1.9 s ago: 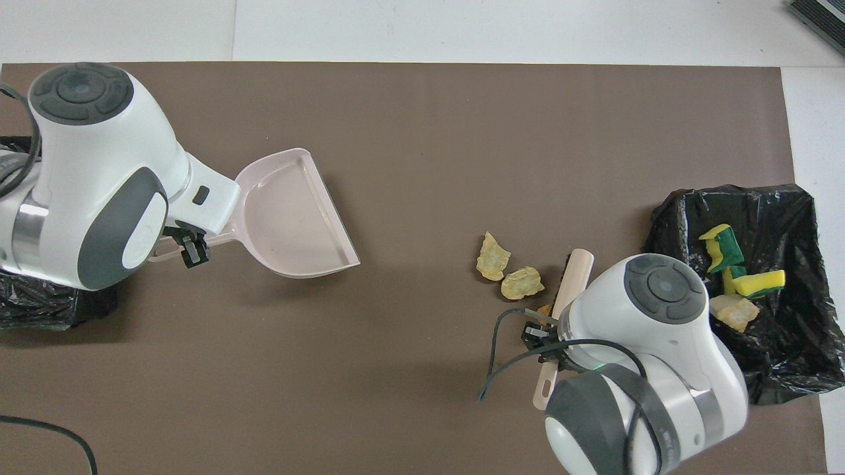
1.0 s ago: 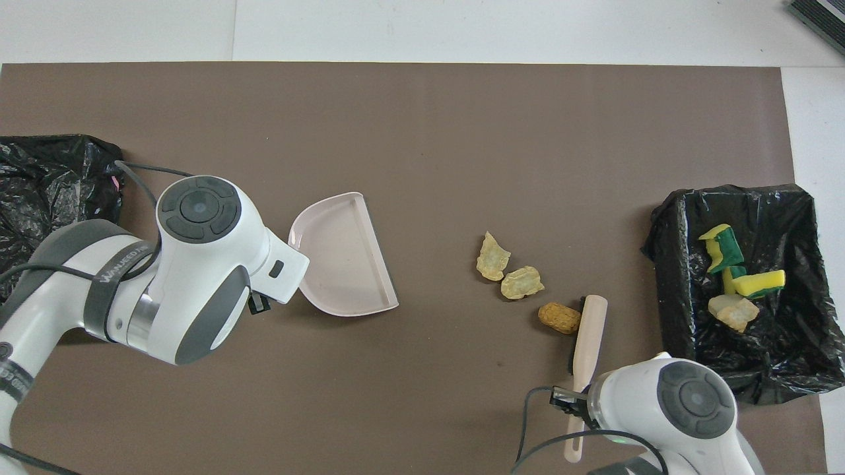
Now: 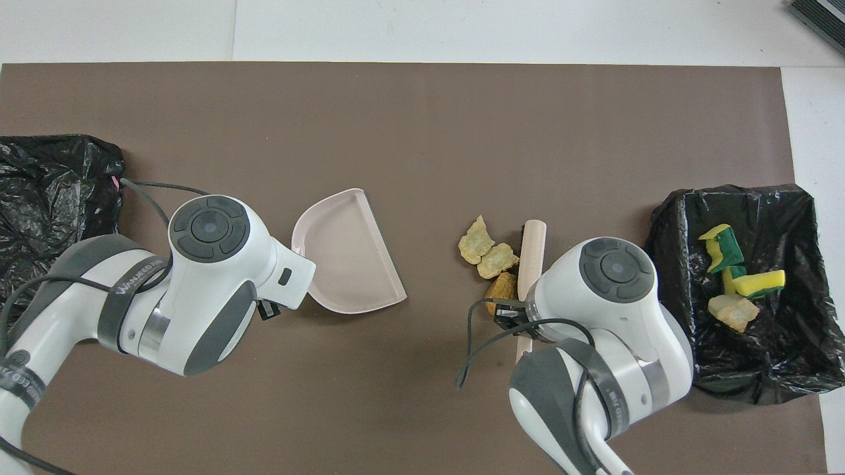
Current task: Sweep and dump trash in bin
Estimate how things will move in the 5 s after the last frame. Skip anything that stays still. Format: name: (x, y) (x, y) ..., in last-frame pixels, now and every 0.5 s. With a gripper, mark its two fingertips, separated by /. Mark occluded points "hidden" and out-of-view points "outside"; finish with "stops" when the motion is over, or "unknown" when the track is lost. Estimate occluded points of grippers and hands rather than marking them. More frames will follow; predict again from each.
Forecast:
beige hand brush: (528, 300) (557, 301) (546, 320) (534, 316) (502, 304) (467, 295) (425, 297) (416, 295) (487, 254) (451, 263) (411, 281)
striped croissant piece: (475, 240) (475, 240) (475, 240) (475, 240) (461, 225) (446, 210) (433, 201) (429, 203) (429, 203) (404, 210) (367, 222)
pale yellow food scrap: (498, 260) (498, 260) (498, 260) (498, 260) (478, 250) (443, 238) (391, 234) (352, 241) (355, 234) (354, 227) (335, 224)
brown nugget: (502, 292) (502, 294) (502, 294) (502, 294) (479, 283) (446, 275) (395, 279) (352, 290) (360, 288) (360, 281) (360, 280)
robot's right gripper: (532, 330)/(518, 327) (569, 332)/(554, 331) (557, 351)/(543, 352) (543, 346)/(529, 345) (505, 337)/(492, 333) (466, 316)/(453, 312) (435, 334)/(422, 336) (420, 338)/(405, 340) (500, 287)/(486, 288) (466, 288)/(453, 292) (428, 312)/(416, 319)

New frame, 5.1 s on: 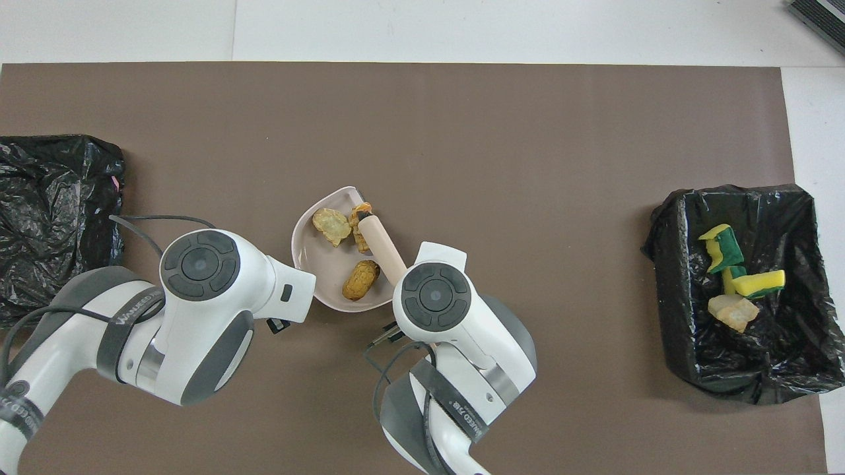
pink dustpan: (334, 256) (341, 235) (341, 199) (278, 148) (190, 104) (110, 88) (35, 108) hidden hidden (0, 271) (0, 303)
beige hand brush: (405, 284) (426, 298) (464, 303) (428, 366) (399, 394) (393, 394) stops
striped croissant piece: (362, 224) (368, 193) (357, 150) (287, 92) (193, 37) (109, 16) (30, 36) hidden hidden hidden (44, 183)
pale yellow food scrap: (331, 224) (326, 205) (315, 175) (245, 133) (156, 90) (74, 76) hidden hidden hidden hidden hidden
brown nugget: (360, 280) (366, 251) (367, 208) (310, 155) (229, 105) (152, 87) (58, 110) hidden hidden hidden hidden
robot's left gripper: (275, 301)/(267, 286) (286, 286)/(275, 273) (294, 259)/(281, 249) (237, 219)/(221, 211) (161, 179)/(141, 173) (78, 175)/(57, 169) outside outside outside outside outside
robot's right gripper: (429, 312)/(417, 319) (453, 334)/(440, 341) (482, 340)/(467, 345) (440, 401)/(425, 402) (400, 434)/(385, 434) (412, 418)/(381, 418) (476, 362)/(418, 365) (552, 293)/(491, 310) (665, 241)/(603, 260) (767, 213)/(698, 224) (770, 222)/(701, 224)

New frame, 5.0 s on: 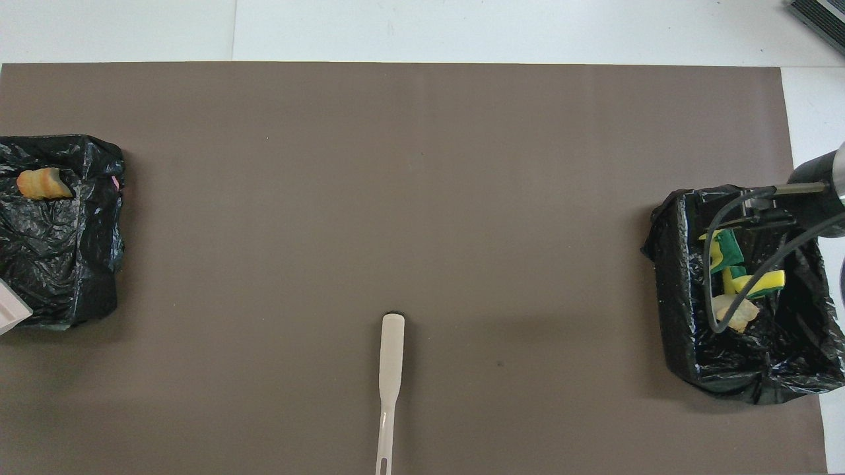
pink dustpan: (0, 303) (0, 314) hidden hidden (0, 205) (56, 157) (171, 151) (287, 169) (391, 192) (410, 202) (400, 205)
pale yellow food scrap: hidden (17, 244) (66, 227) (67, 227) (67, 227) (67, 227) (67, 227) hidden (67, 227) stops
brown nugget: hidden (0, 306) (53, 281) (55, 281) (55, 281) (55, 281) (55, 281) hidden (55, 281) stops
robot's left gripper: outside outside outside outside outside outside (117, 225)/(96, 216) (254, 242)/(234, 236) (380, 257)/(362, 254) (412, 264)/(397, 263) (405, 267)/(389, 267)
robot's right gripper: (770, 222)/(701, 224) (779, 229)/(710, 236) (780, 239)/(711, 243) stops

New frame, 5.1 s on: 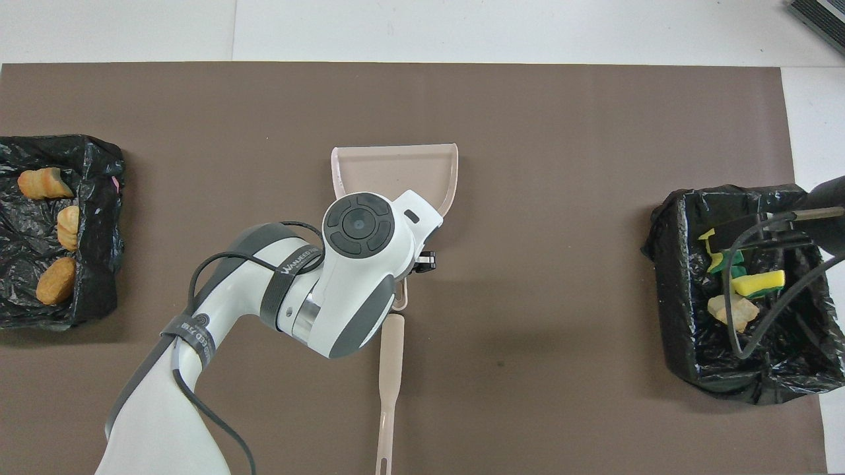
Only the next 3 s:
robot's left gripper: (406, 266)/(389, 267) (415, 257)/(365, 260) (341, 206)/(288, 219) (215, 195)/(156, 205) (146, 209)/(80, 215) (66, 242)/outside (33, 249)/outside

